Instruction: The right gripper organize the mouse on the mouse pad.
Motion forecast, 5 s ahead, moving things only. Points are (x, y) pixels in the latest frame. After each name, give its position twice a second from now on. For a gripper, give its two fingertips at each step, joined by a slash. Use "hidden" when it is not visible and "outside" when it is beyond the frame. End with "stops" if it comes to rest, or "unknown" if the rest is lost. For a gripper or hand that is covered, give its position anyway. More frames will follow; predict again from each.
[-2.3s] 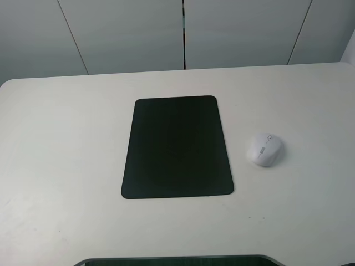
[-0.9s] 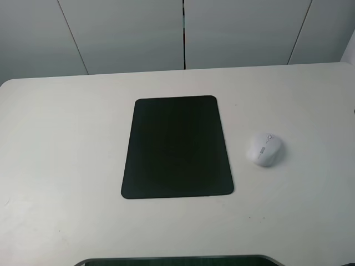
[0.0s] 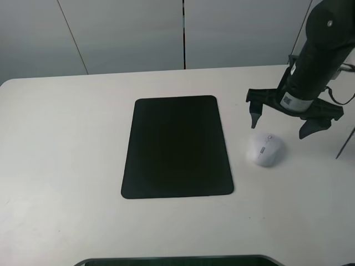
white computer mouse: (265, 150) (265, 150) (265, 150) (263, 149) (260, 149) (260, 140) (243, 125) (203, 121) (178, 131) (177, 137) (177, 139)
right gripper: (253, 128)/(301, 139) (247, 136)/(291, 148) (237, 143)/(279, 157) (240, 146)/(275, 158) (243, 149)/(271, 158) (244, 143)/(273, 150) (227, 131)/(256, 133) (189, 129)/(217, 128) (165, 139)/(192, 138) (164, 145)/(190, 144) (160, 141)/(194, 139)

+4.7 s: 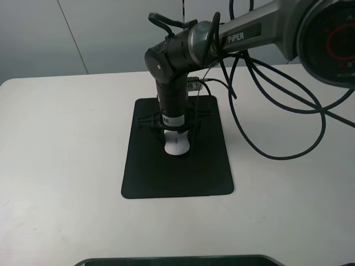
right gripper: (164, 147)/(190, 145) (157, 137)/(198, 134) (190, 123)/(237, 123) (254, 105)/(301, 112) (307, 91)/(354, 103) outside outside outside outside outside outside

